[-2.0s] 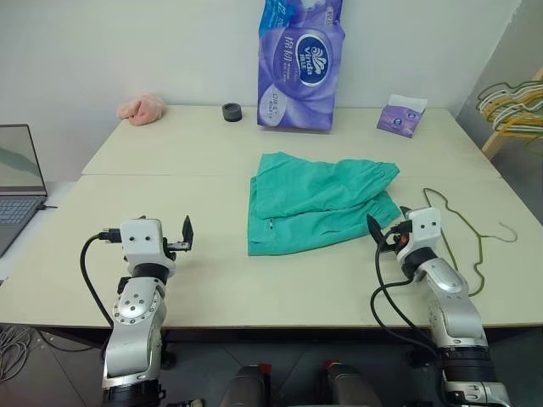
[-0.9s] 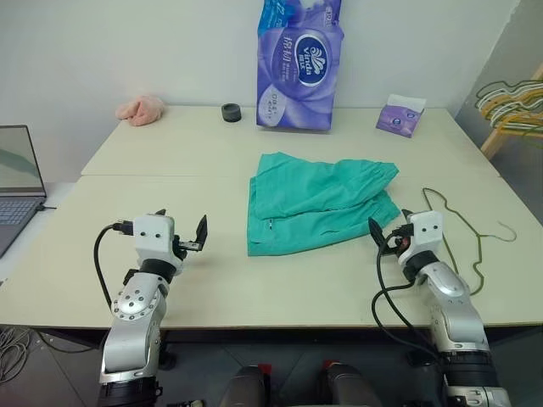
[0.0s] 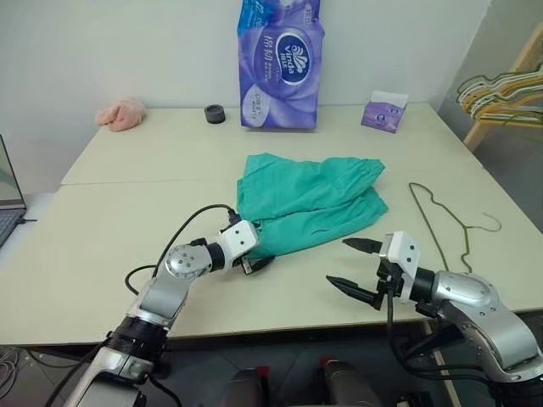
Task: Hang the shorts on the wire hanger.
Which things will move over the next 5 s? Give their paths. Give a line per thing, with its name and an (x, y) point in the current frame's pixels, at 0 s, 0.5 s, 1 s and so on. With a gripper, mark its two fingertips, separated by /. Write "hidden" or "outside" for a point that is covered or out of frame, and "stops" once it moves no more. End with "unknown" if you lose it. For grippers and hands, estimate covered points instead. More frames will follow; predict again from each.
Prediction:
teal shorts: (305, 203) (304, 202) (295, 198) (287, 184) (282, 158) (263, 253) (276, 214) (288, 47) (273, 177) (259, 249) (262, 255)
green wire hanger: (449, 231) (447, 230) (439, 226) (436, 225) (435, 223) (439, 226) (446, 228) (428, 214) (424, 216) (441, 224) (442, 224)
left gripper: (257, 227)/(276, 256) (274, 242)/(277, 251) (258, 225)/(261, 231) (238, 197)/(242, 202) (227, 169)/(229, 173) (211, 338)/(214, 344) (243, 222)/(246, 227) outside (211, 219)/(212, 223) (192, 339)/(194, 344) (201, 332)/(203, 343)
right gripper: (326, 276)/(342, 241) (329, 260)/(348, 226) (350, 242)/(356, 209) (339, 204)/(341, 196) (344, 151)/(344, 147) (341, 264)/(343, 260) (354, 187)/(355, 183) (373, 27)/(373, 22) (330, 218)/(330, 214) (340, 286)/(340, 280) (349, 301)/(349, 287)

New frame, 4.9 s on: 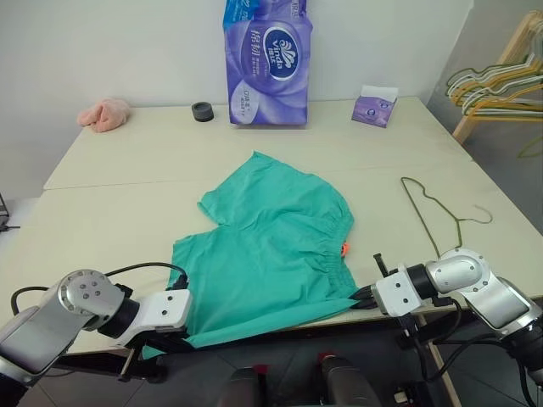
teal shorts: (261, 253) (263, 265) (258, 272) (250, 275) stops
green wire hanger: (441, 224) (445, 226) (439, 223) (429, 219) (412, 210) (378, 190) (340, 177) (320, 182) (301, 186) (294, 194) (296, 206)
left gripper: (193, 343)/(195, 348) (231, 285)/(235, 319) (269, 236)/(273, 279) (287, 217)/(290, 258) (278, 207)/(284, 245) (253, 185)/(266, 213) (241, 186)/(256, 207) (247, 206)/(256, 221) (252, 227)/(256, 234) (249, 232)/(250, 236) (246, 235)/(247, 239)
right gripper: (350, 306)/(349, 298) (348, 278)/(351, 244) (407, 243)/(425, 212) (440, 228)/(461, 214) (428, 218)/(435, 213) (398, 188)/(401, 184) (363, 170)/(364, 165) (343, 175)/(346, 165) (323, 181)/(327, 166) (334, 209)/(343, 178) (336, 229)/(343, 206)

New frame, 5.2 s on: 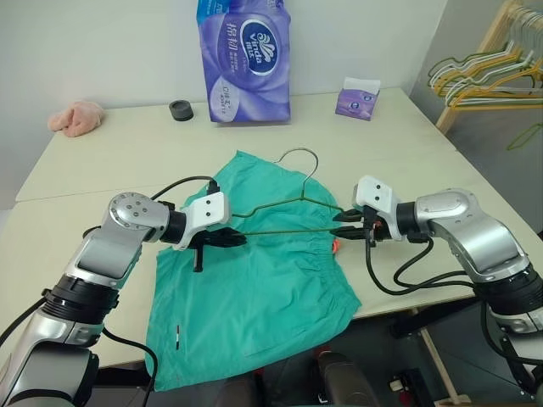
green wire hanger: (297, 212) (301, 220) (356, 227) (414, 265) (407, 274) (400, 278) (378, 275) (377, 265) (370, 253) (343, 230) (327, 207)
left gripper: (246, 238)/(247, 242) (248, 238)/(249, 242) (227, 200)/(237, 215) (248, 223)/(255, 242) (254, 226)/(259, 245) (252, 226)/(257, 245) (249, 226)/(255, 245) (249, 226)/(255, 245) (250, 225)/(255, 244) (250, 211)/(259, 231) (243, 165)/(259, 192)
right gripper: (329, 231)/(333, 219) (331, 241)/(332, 237) (374, 263)/(375, 259) (422, 310)/(423, 307) (412, 321)/(413, 318) (410, 328)/(410, 325) (391, 325)/(392, 321) (386, 312)/(388, 309) (376, 296)/(378, 294) (347, 268)/(348, 266) (335, 247)/(336, 244)

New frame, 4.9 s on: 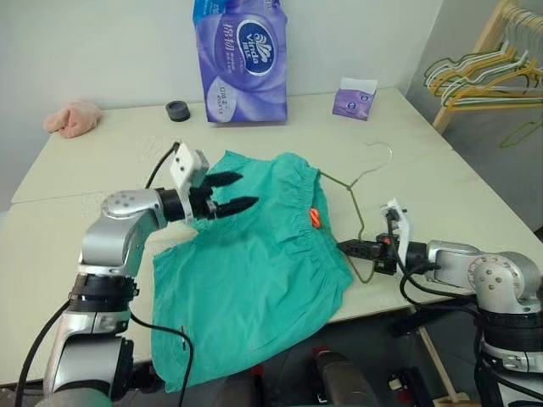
teal shorts: (249, 267) (246, 272) (241, 278) (237, 278) (238, 279) (235, 278) (236, 275) (242, 272) (266, 264) (275, 268) (283, 272)
green wire hanger: (333, 206) (312, 212) (299, 220) (297, 224) (301, 227) (296, 205) (299, 196) (301, 188) (300, 176) (291, 197) (283, 218)
left gripper: (243, 176)/(260, 198) (245, 156)/(256, 193) (250, 186)/(248, 230) (251, 221)/(253, 225) (254, 228)/(255, 231) (250, 223)/(252, 226) (253, 217)/(255, 220) (256, 212)/(257, 214) (256, 206)/(256, 209) (244, 218)/(245, 221) (231, 231)/(233, 234)
right gripper: (337, 247)/(338, 244) (330, 247)/(331, 243) (325, 245)/(326, 242) (327, 245)/(327, 242) (334, 251)/(335, 236) (381, 277)/(393, 249) (320, 292)/(338, 274) (322, 280)/(334, 273) (351, 245)/(352, 241) (358, 244)/(360, 240) (365, 243)/(368, 239)

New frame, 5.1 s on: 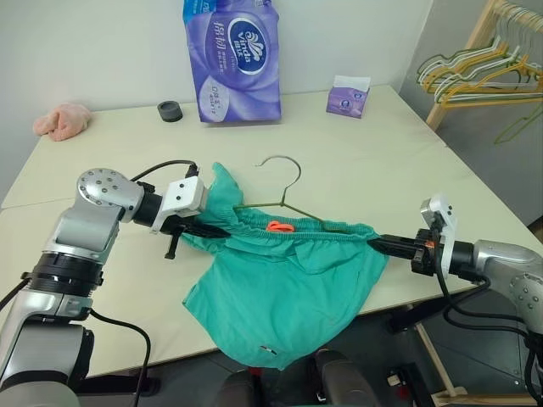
teal shorts: (285, 273) (285, 271) (285, 276) (285, 276) (285, 277) (293, 271) (303, 264) (346, 260) (444, 240) (521, 215) (519, 217)
green wire hanger: (281, 222) (284, 228) (288, 234) (291, 235) (293, 237) (316, 227) (345, 217) (409, 216) (465, 219) hidden hidden
left gripper: (229, 233)/(231, 237) (233, 238)/(235, 242) (238, 245)/(239, 248) (241, 245)/(243, 248) (244, 245)/(246, 248) (234, 213)/(240, 226) (221, 179)/(231, 203) (259, 191)/(265, 224) (340, 199)/(341, 243) (381, 191)/(380, 243) (403, 179)/(400, 234)
right gripper: (367, 242)/(370, 239) (341, 237)/(346, 230) (352, 258)/(362, 226) (329, 261)/(338, 231) (327, 249)/(329, 246) (343, 252)/(345, 249) (363, 255)/(365, 252) (412, 263)/(413, 260) (456, 270)/(458, 266) outside outside

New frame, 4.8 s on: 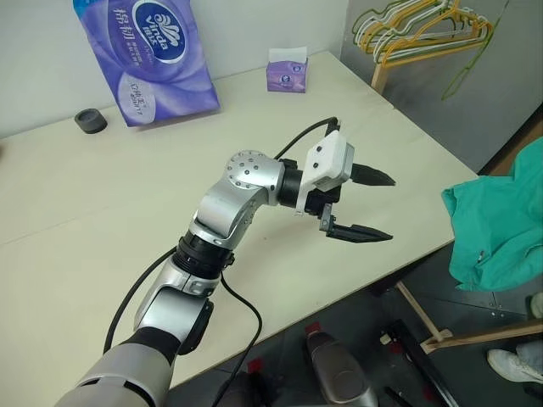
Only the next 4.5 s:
teal shorts: (519, 219) (518, 214) (516, 210) (517, 209) (517, 208) (516, 208) (516, 209) (516, 210) (514, 216) (522, 236)
left gripper: (396, 183)/(394, 237) (413, 172)/(409, 228) (430, 161)/(424, 218) (452, 150)/(443, 209) (471, 124)/(472, 181) (477, 101)/(490, 155) (472, 94)/(489, 147) (463, 86)/(484, 137) (332, 123)/(362, 148) (202, 178)/(238, 183)

